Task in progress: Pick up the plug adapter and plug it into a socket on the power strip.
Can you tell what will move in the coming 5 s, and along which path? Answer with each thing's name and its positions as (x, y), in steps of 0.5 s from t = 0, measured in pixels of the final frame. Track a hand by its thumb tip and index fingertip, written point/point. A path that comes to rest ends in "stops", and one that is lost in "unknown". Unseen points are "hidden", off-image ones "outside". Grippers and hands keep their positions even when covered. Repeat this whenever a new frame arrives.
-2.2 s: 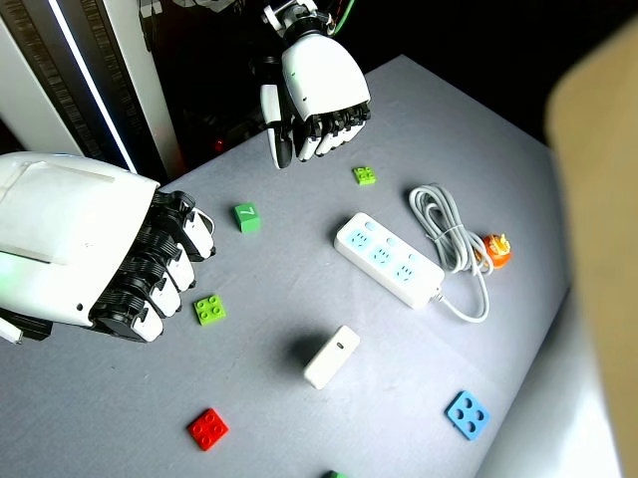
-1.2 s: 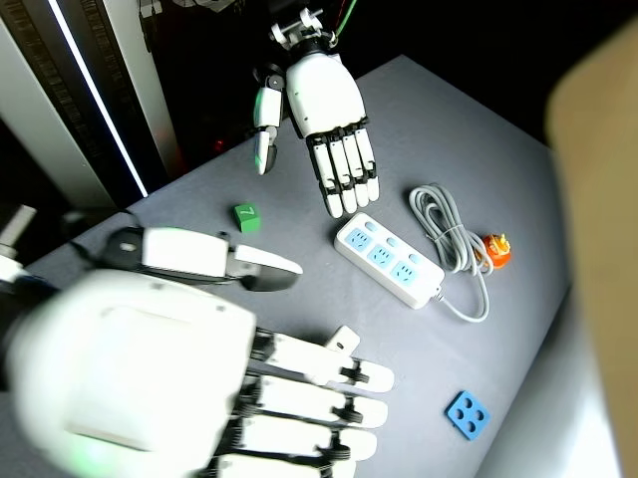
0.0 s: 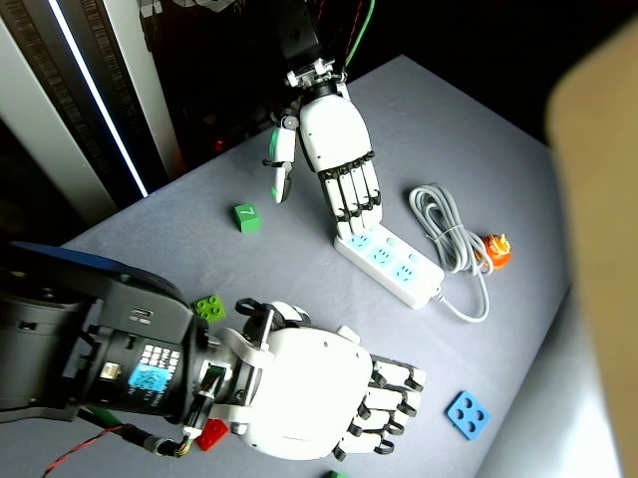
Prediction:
left robot hand: (324, 340)/(423, 379) (320, 343)/(409, 381) (318, 342)/(401, 376) (317, 344)/(401, 378) (317, 345)/(401, 379) (319, 343)/(390, 374) (323, 341)/(365, 367) (323, 342)/(349, 361) (327, 339)/(353, 358) (362, 313)/(388, 333) (402, 275)/(428, 294)

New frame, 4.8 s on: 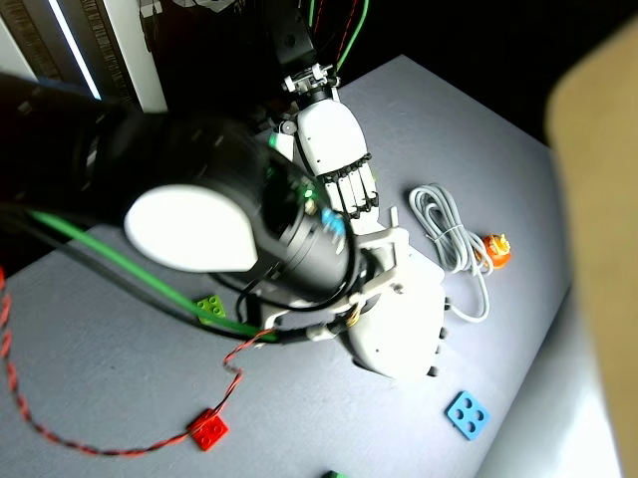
left robot hand: (401, 280)/(427, 300) (405, 267)/(431, 286) (409, 255)/(436, 273) (405, 251)/(431, 268) (405, 253)/(431, 270) (405, 252)/(431, 269) (405, 252)/(431, 269) (404, 251)/(430, 268) (403, 251)/(429, 268) (401, 251)/(432, 268) (395, 245)/(443, 262)

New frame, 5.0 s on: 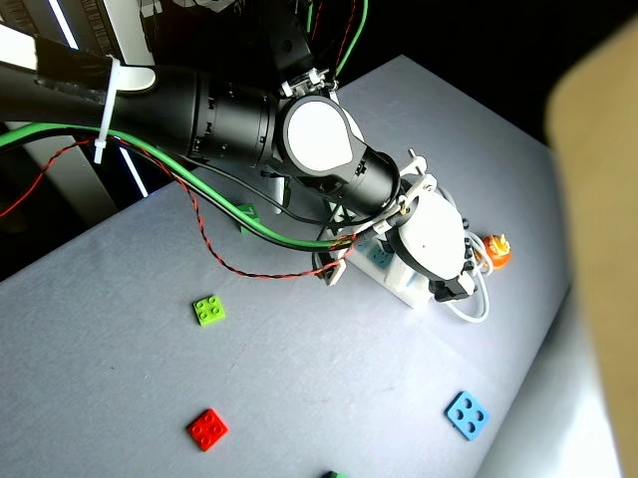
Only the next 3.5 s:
left robot hand: (395, 245)/(443, 262) (397, 231)/(465, 243) (344, 219)/(429, 249) (278, 233)/(355, 268) (211, 247)/(282, 287) (212, 240)/(267, 274) (188, 205)/(209, 229) (148, 164)/(162, 179)
right robot hand: (277, 213)/(344, 240) (276, 213)/(344, 240) (267, 213)/(331, 239) (279, 204)/(344, 230) (290, 194)/(357, 220) (299, 192)/(354, 209) (306, 190)/(336, 192) (305, 189)/(326, 185)

